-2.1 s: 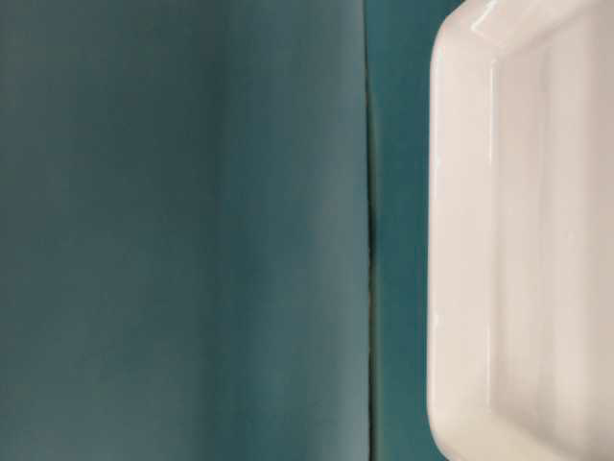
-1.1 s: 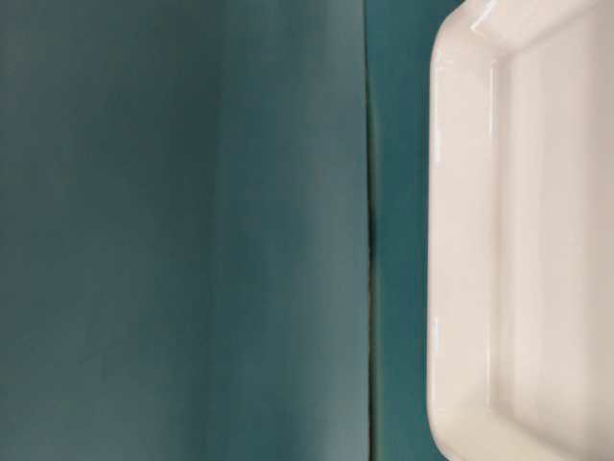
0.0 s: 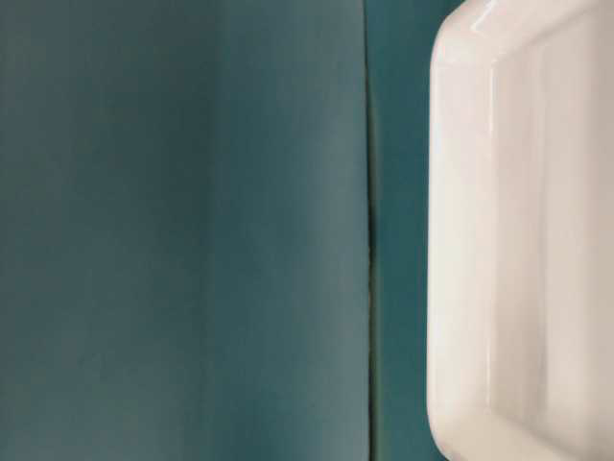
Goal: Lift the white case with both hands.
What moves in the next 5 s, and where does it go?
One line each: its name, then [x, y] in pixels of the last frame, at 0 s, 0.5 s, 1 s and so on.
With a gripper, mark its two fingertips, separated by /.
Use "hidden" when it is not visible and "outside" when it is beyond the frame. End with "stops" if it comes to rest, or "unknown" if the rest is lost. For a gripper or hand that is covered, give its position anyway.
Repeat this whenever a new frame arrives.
white plastic case: [537, 234] [537, 234] [537, 234] [537, 233] [537, 231] [533, 229] [373, 226] [213, 222] [58, 211] hidden hidden
right gripper: outside outside outside [484, 29]/[474, 30] [507, 17]/[496, 18] [529, 5]/[518, 7] outside outside outside outside outside

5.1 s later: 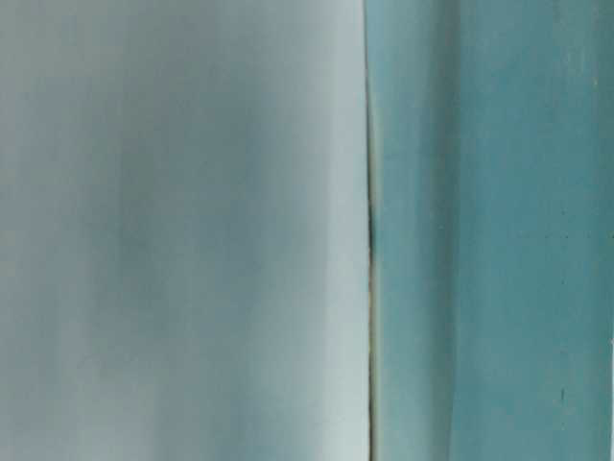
white plastic case: hidden [4, 221] [81, 206] [231, 206] [396, 221] [501, 230] [515, 228] [530, 226] [535, 224] stops
left gripper: outside outside outside outside outside outside outside [506, 459]/[338, 449] [512, 458]/[344, 451] [518, 456]/[350, 453] outside
right gripper: outside outside outside outside outside [464, 2]/[272, 6] [479, 1]/[298, 7] [493, 0]/[324, 7] [508, 0]/[346, 4] [516, 1]/[357, 1] outside

